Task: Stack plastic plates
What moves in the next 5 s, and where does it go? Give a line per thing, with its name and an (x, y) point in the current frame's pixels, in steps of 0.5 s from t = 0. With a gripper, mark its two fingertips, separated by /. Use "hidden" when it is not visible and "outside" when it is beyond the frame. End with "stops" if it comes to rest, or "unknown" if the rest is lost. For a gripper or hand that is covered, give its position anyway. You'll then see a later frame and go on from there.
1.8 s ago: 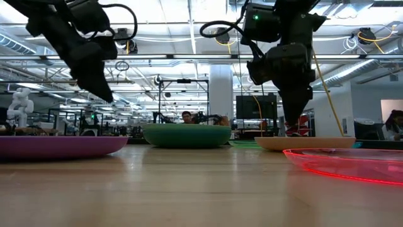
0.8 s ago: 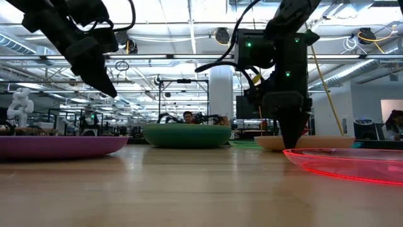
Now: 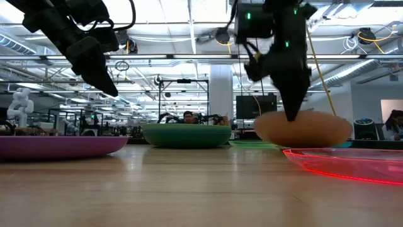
orange plastic plate: (303, 130) (222, 85) (197, 107) hidden hidden hidden hidden hidden hidden hidden hidden
purple plastic plate: (55, 147) (55, 147) (55, 147) (55, 147) (55, 147) (55, 147) (55, 147) (55, 147) (55, 147) (56, 147) (75, 136)
robot's left gripper: (117, 95)/(117, 92) (132, 81)/(131, 79) (137, 75)/(138, 75) (137, 76)/(139, 74) (112, 98)/(115, 94) (115, 94)/(118, 89) (110, 106)/(112, 102) (96, 121)/(95, 120) (91, 136)/(87, 139) (91, 143)/(87, 147) (94, 138)/(93, 138)
robot's right gripper: (292, 118)/(292, 118) (231, 79)/(231, 79) (213, 110)/(213, 110) (204, 110)/(201, 106) (215, 103)/(213, 101) (221, 57)/(220, 56) (224, 30)/(221, 31) (225, 32)/(222, 33) (226, 35)/(223, 36) (227, 37)/(224, 38) (244, 43)/(241, 45)

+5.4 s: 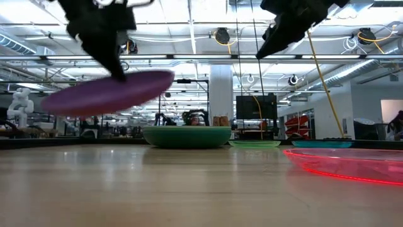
purple plastic plate: (108, 93) (175, 68) (180, 92) (185, 116) (185, 116) (188, 126) stops
robot's left gripper: (125, 80)/(125, 80) (162, 64)/(162, 64) (168, 95)/(168, 95) (170, 102)/(171, 102) (170, 102)/(171, 102) (166, 101)/(170, 100) (119, 89)/(116, 85) (81, 96)/(70, 93) (0, 108)/outside outside outside
robot's right gripper: (262, 53)/(258, 56) (272, 44)/(268, 47) (279, 37)/(274, 41) (278, 35)/(273, 39) (277, 34)/(272, 38) (272, 31)/(267, 34) (265, 30)/(261, 32) (263, 34)/(259, 35) (258, 33)/(255, 33) (252, 33)/(249, 34) (251, 37)/(248, 37)

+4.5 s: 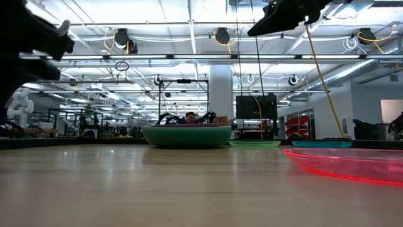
pale green opaque plate: hidden hidden hidden (56, 126) (118, 119) (135, 118) (146, 114) (152, 114) (155, 110) (160, 104) (184, 82)
robot's left gripper: outside outside outside (81, 99)/(81, 99) (113, 93)/(113, 93) (121, 94)/(121, 94) (127, 91)/(127, 91) (131, 89)/(132, 89) (134, 86)/(135, 86) (135, 85)/(137, 87) (140, 43)/(143, 44)
robot's right gripper: (252, 33)/(249, 34) (251, 37)/(248, 37) (251, 38)/(248, 38) (251, 38)/(248, 38) (236, 44)/(235, 46) (193, 72)/(195, 78) (185, 96)/(189, 101) (185, 105)/(186, 105) (186, 106)/(187, 106) (189, 104)/(189, 105) (213, 86)/(213, 86)

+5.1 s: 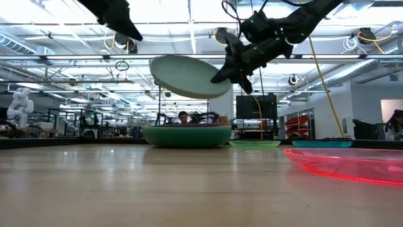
pale green opaque plate: (190, 77) (188, 93) (186, 107) (185, 114) (185, 120) stops
translucent green plate: (254, 144) (254, 144) (254, 144) (254, 144) (254, 144) (254, 144) (254, 144) (255, 144) (257, 143) (259, 139) (251, 117)
robot's left gripper: (139, 38)/(142, 39) (131, 39)/(135, 41) (124, 46)/(128, 48) (119, 51)/(124, 53) (119, 50)/(124, 51) (118, 50)/(123, 50) stops
robot's right gripper: (213, 82)/(213, 83) (204, 89)/(204, 90) (206, 107)/(208, 109) (208, 104)/(212, 110) (225, 87)/(229, 93) (254, 105)/(252, 108) (256, 134)/(255, 133) (260, 146)/(260, 145) (260, 146)/(260, 146) (260, 137)/(260, 137) (253, 104)/(253, 104)

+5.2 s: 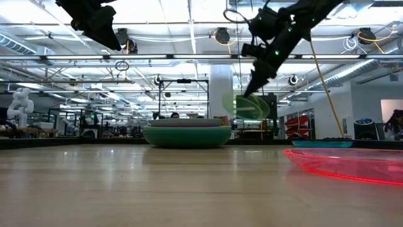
translucent green plate: (246, 106) (210, 92) (198, 105) (190, 114) hidden hidden hidden hidden hidden hidden hidden
robot's right gripper: (244, 95)/(244, 95) (213, 84)/(213, 84) (201, 101)/(201, 101) (200, 102)/(200, 101) (210, 100)/(210, 100) (247, 83)/(248, 88) (283, 80)/(284, 86) (315, 119)/(307, 122) (319, 142)/(311, 144) (320, 154)/(312, 156) (312, 153)/(310, 154)

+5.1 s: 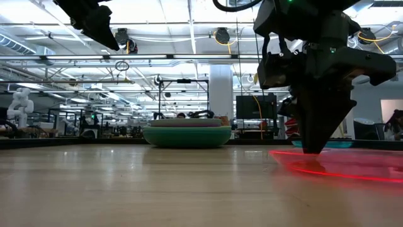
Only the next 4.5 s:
translucent pink plate: (347, 164) (291, 130) (222, 89) (185, 80) (185, 98) (189, 109) (189, 113) hidden hidden hidden
robot's right gripper: (312, 153)/(310, 154) (282, 128)/(282, 128) (220, 74)/(220, 74) (203, 76)/(203, 76) (207, 97)/(207, 97) (209, 105)/(209, 105) (208, 104)/(210, 105) (211, 106)/(215, 109) (204, 106)/(208, 108) (191, 116)/(193, 117)

